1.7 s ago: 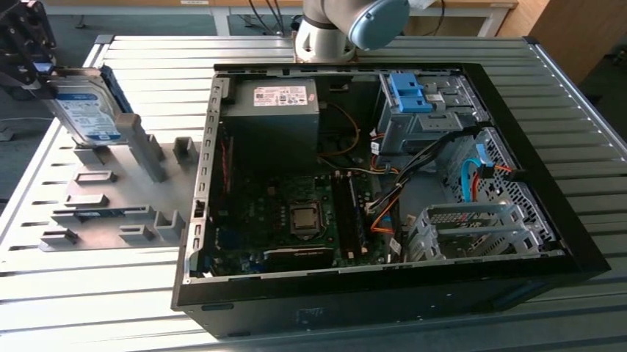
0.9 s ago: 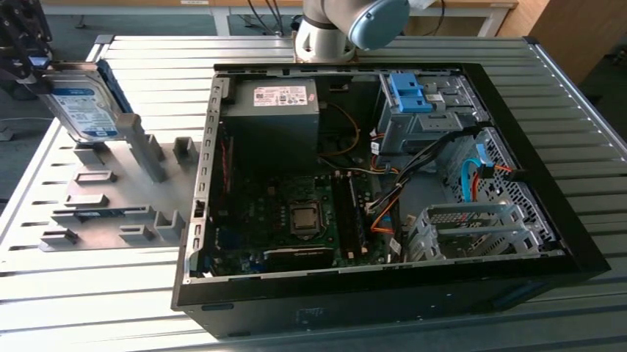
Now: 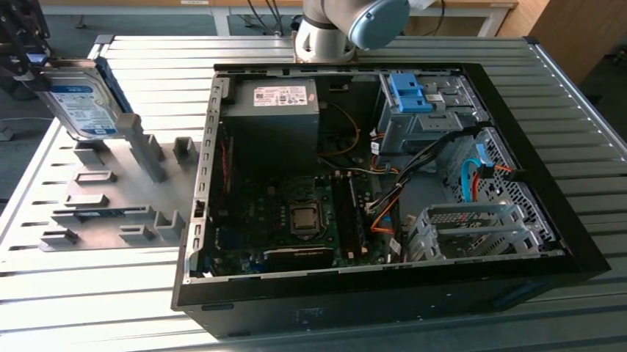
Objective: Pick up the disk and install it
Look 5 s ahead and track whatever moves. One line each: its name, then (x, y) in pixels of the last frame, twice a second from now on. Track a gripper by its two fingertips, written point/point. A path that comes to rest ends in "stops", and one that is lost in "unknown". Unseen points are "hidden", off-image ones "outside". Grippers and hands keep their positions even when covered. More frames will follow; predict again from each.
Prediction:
hard disk in blue caddy: (85, 100) (83, 99) (82, 96) (80, 94) (78, 91) (76, 88) (74, 86) (72, 82) (69, 79) (68, 76) (65, 73)
gripper: (54, 78)/(47, 90) (54, 76)/(46, 89) (52, 74)/(44, 87) (50, 71)/(42, 84) (47, 67)/(39, 80) (45, 64)/(36, 77) (43, 61)/(34, 74) (41, 58)/(32, 71) (38, 54)/(29, 67) (36, 51)/(26, 64) (33, 47)/(24, 60)

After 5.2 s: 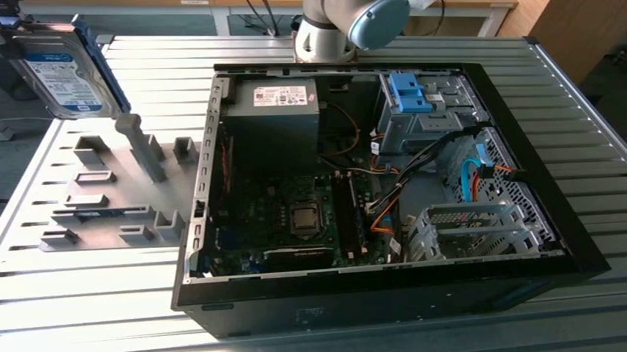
hard disk in blue caddy: (65, 72) (64, 71) (63, 70) (62, 68) (61, 66) (60, 64) (59, 62) (58, 61) (57, 59) (55, 57) (53, 53)
gripper: (32, 46)/(23, 59) (31, 44)/(22, 57) (30, 43)/(21, 56) (29, 42)/(20, 55) (29, 41)/(19, 54) (27, 38)/(17, 51) (25, 35)/(15, 48) (23, 34)/(13, 46) (23, 32)/(12, 45) (21, 30)/(11, 43) (18, 26)/(8, 39)

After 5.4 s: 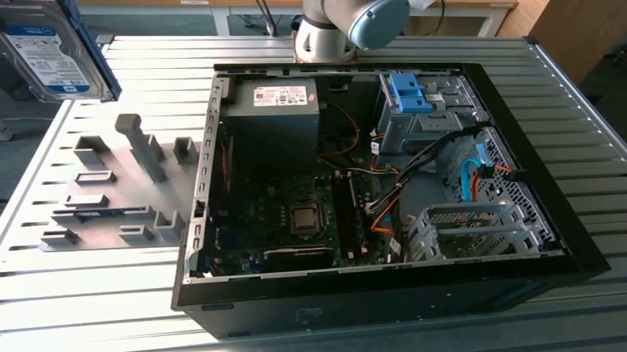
hard disk in blue caddy: (51, 49) (46, 42) (42, 36) (38, 30) (35, 25) (33, 21) (30, 16) (28, 11) (25, 8) (23, 5) (21, 4)
gripper: (14, 20)/(3, 33) (9, 13)/outside (4, 6)/outside outside outside outside outside outside outside outside outside

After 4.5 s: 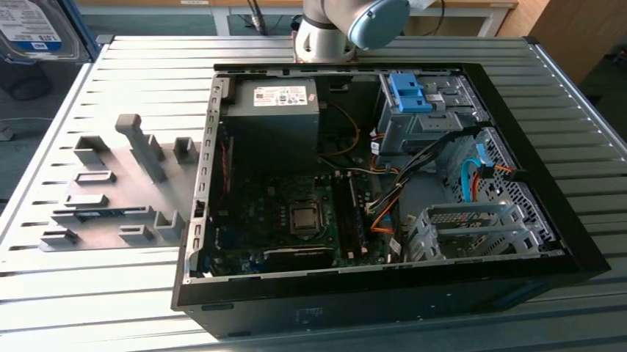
hard disk in blue caddy: (23, 5) (21, 4) (19, 2) (18, 1) (17, 0) (22, 0) (26, 0) (30, 0) (35, 0) (41, 0) (46, 0)

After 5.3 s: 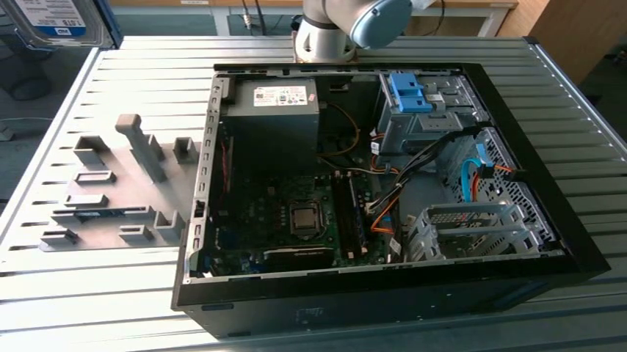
hard disk in blue caddy: (50, 0) (56, 0) (60, 0) (61, 0) (66, 0) (71, 0) (75, 0) (87, 0) (99, 0) (110, 0) (120, 0)

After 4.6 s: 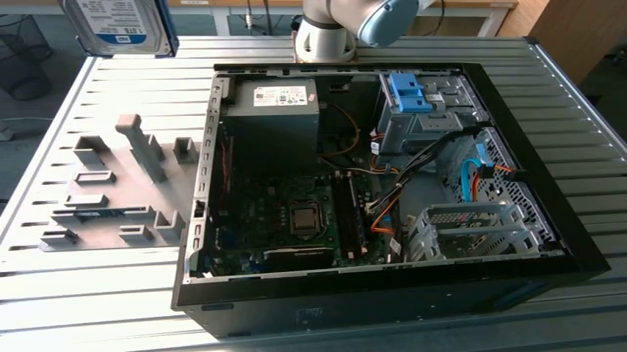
hard disk in blue caddy: (113, 0) (122, 0) (131, 0) (140, 0) (148, 0) (155, 0) (163, 0) (170, 0) (177, 0) (184, 0) (183, 1)

